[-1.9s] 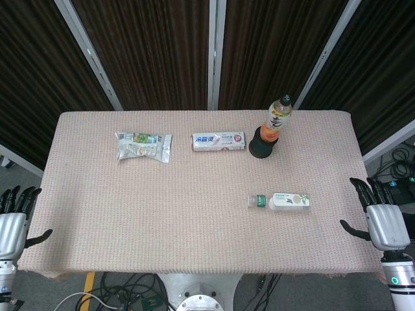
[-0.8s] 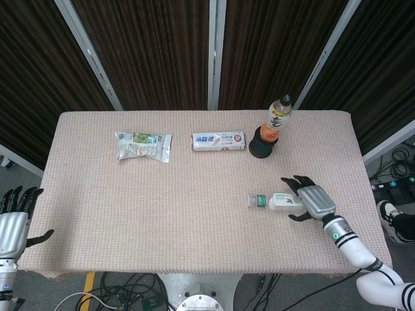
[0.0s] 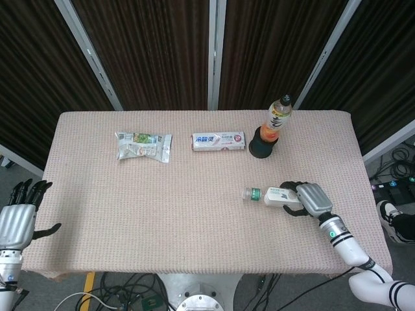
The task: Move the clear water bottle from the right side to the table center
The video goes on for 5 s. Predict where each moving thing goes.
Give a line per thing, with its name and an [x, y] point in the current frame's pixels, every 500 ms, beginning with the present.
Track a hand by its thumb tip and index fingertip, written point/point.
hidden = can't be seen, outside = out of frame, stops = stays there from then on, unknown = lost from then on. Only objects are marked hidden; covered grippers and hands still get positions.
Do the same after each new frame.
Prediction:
clear water bottle: [274, 197] [219, 192] [197, 191] [187, 191] [186, 194] stops
white bottle cap: [246, 193] [188, 194] [165, 191] [155, 192] stops
left robot hand: [60, 224]/[52, 183] [102, 201]/[101, 158] [126, 202]/[127, 159] [141, 202]/[144, 160] [149, 202]/[153, 161] stops
right robot hand: [284, 207]/[280, 187] [230, 202]/[223, 181] [207, 201]/[201, 180] [198, 202]/[191, 181] [197, 204]/[191, 183] stops

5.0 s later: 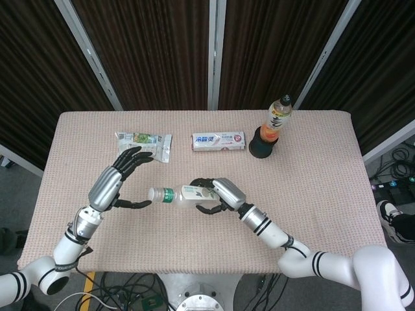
clear water bottle: [185, 195] [187, 195] [187, 195] [188, 195] [189, 194] [189, 194] [189, 194] [188, 195] [188, 196] [190, 196] [204, 193]
white bottle cap: [155, 194] [155, 194] [155, 194] [157, 194] [158, 193] [158, 193] [158, 194] [157, 195] [155, 196] [152, 195] [144, 192]
left robot hand: [151, 201]/[153, 159] [150, 201]/[151, 158] [150, 204]/[152, 161] [149, 206]/[153, 171] [150, 206]/[156, 182] [152, 203]/[158, 184] [152, 203]/[158, 186] [153, 204]/[159, 187] [154, 204]/[159, 188] [152, 203]/[156, 187] [143, 200]/[148, 184]
right robot hand: [196, 206]/[190, 185] [197, 207]/[191, 185] [197, 206]/[191, 185] [198, 206]/[192, 184] [200, 205]/[194, 184] [200, 205]/[194, 184] [199, 205]/[193, 184] [199, 206]/[193, 185] [199, 207]/[193, 186] [201, 207]/[194, 186] [216, 202]/[208, 182]

